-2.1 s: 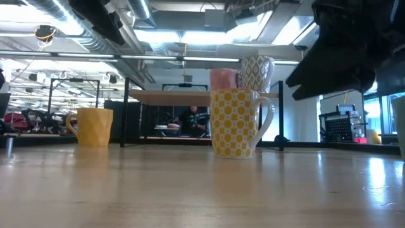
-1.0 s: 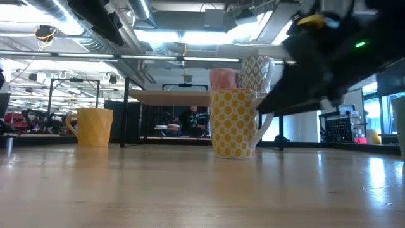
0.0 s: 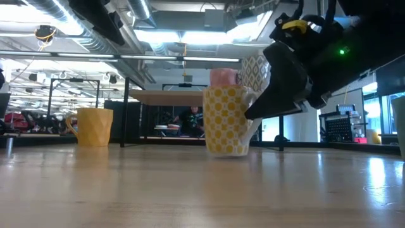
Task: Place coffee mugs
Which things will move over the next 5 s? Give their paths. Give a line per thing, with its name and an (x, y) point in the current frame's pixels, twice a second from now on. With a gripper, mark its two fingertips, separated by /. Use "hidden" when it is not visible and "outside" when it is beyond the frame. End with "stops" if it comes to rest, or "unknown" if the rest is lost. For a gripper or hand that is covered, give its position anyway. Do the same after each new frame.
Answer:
white mug with yellow dot pattern: (230, 121) (208, 78) (211, 47) (218, 60) (224, 66) (225, 73) stops
robot's left gripper: (124, 43)/(117, 36) (124, 38)/(118, 30) (118, 19)/(112, 9) (118, 20)/(114, 12) (118, 20)/(114, 12) (119, 20)/(114, 12) (119, 19)/(115, 11) (119, 19)/(115, 11) (118, 18)/(113, 9) (104, 15)/outside (108, 37)/(110, 24)
robot's right gripper: (246, 116)/(248, 116) (219, 73)/(222, 74) (215, 40)/(218, 41) (219, 53)/(221, 54) (224, 60)/(227, 61) (225, 68)/(228, 68) (222, 68)/(230, 69) (219, 69)/(233, 70) (225, 49)/(239, 53) (239, 26)/(249, 32) (291, 70)/(288, 76)

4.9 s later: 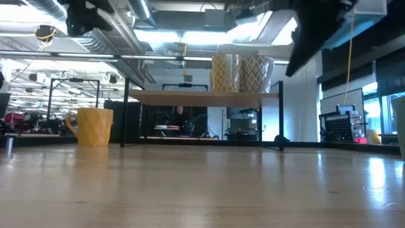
yellow faceted mug: (92, 127) (92, 127) (92, 127) (92, 127) (92, 127) (92, 127) (93, 127) (85, 116) (75, 100) (87, 93) (101, 100)
robot's left gripper: (113, 29)/(114, 15) (84, 56)/(90, 48) (82, 85)/(84, 84) (85, 94)/(92, 94) (88, 109)/(95, 110) (89, 117)/(94, 118) (90, 117)/(91, 117) (82, 103)/(82, 103) (74, 89)/(74, 89) (82, 82)/(83, 82) (104, 102)/(104, 101)
robot's right gripper: (290, 71)/(289, 75) (290, 70)/(289, 75) (280, 96)/(285, 98) (289, 107)/(291, 109) (290, 108)/(292, 109) (288, 107)/(290, 108) (284, 105)/(287, 107) (285, 105)/(287, 106) (284, 105)/(286, 106) (281, 103)/(284, 105) (280, 102)/(282, 104)

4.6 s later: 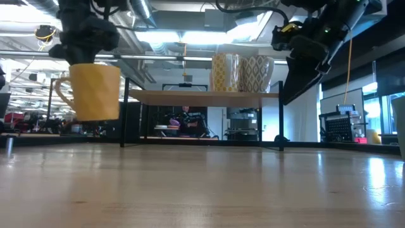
yellow faceted mug: (91, 92) (104, 102) (116, 113) (129, 123) (129, 123) (129, 123) (130, 123) (131, 123) (133, 123) (140, 123) (159, 91)
robot's left gripper: (88, 83)/(88, 83) (109, 105)/(110, 105) (124, 112)/(125, 112) (119, 112)/(125, 109) (115, 63)/(115, 58) (87, 94)/(80, 88) (83, 115)/(75, 111) (97, 121)/(90, 120) (105, 122)/(98, 121) (119, 117)/(118, 117) (131, 104)/(130, 103)
robot's right gripper: (280, 103)/(283, 104) (280, 103)/(282, 104) (280, 103)/(282, 104) (281, 103)/(283, 104) (285, 103)/(286, 106) (278, 98)/(282, 104) (275, 96)/(279, 102) (270, 96)/(275, 103) (269, 100)/(274, 106) (269, 104)/(274, 109) (266, 99)/(272, 104)

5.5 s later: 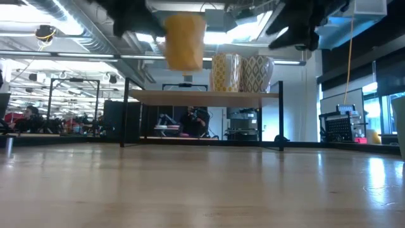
yellow faceted mug: (183, 42) (178, 48) (190, 71) (196, 79) stops
robot's left gripper: (165, 36)/(166, 34) (170, 40)/(172, 40) (185, 64)/(187, 63) (191, 75)/(193, 74) (193, 77)/(195, 76) (192, 77)/(196, 75) (191, 76)/(197, 74) (190, 63)/(196, 61) (201, 30)/(204, 25) (187, 29)/(187, 21) (142, 22)/(139, 12)
robot's right gripper: (265, 36)/(269, 49) (271, 18)/(273, 32) (277, 29)/(279, 41) (283, 38)/(285, 49) (284, 40)/(287, 51) (284, 40)/(287, 51) (285, 40)/(287, 51) (285, 40)/(287, 51) (284, 38)/(286, 50) (288, 14)/(287, 31) outside/(330, 14)

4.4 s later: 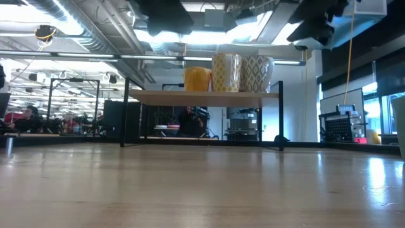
green faceted mug: (404, 128) (404, 128) (404, 128) (404, 128) (404, 128) (402, 125) (365, 108) (290, 96) (270, 117) (265, 124) (262, 125)
robot's left gripper: (191, 32)/(193, 25) (148, 18)/(145, 8) (139, 27)/(136, 17) (140, 28)/(138, 20) (142, 31)/(141, 23) stops
robot's right gripper: (289, 24)/(289, 40) outside/(304, 21) outside outside outside outside outside (314, 103)/(315, 104) (297, 128)/(298, 129) (295, 132)/(297, 133) (296, 98)/(301, 106)

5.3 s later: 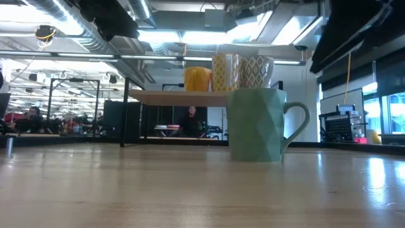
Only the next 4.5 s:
green faceted mug: (262, 125) (260, 124) (259, 124) (258, 116) (253, 81) (229, 47) (204, 31) (192, 43) (194, 51) (194, 64)
robot's left gripper: (139, 35)/(137, 28) (139, 35)/(137, 29) (139, 35)/(137, 29) (139, 35)/(137, 29) (135, 21)/(133, 13) (129, 26)/(129, 21) stops
robot's right gripper: (314, 63)/(313, 72) (304, 110)/(305, 112) (284, 133)/(285, 133) (282, 122)/(282, 122) (273, 89)/(274, 89) (243, 51)/(244, 52) (216, 31)/(217, 32) (199, 46)/(201, 47) (202, 55)/(203, 55) (198, 67)/(200, 67)

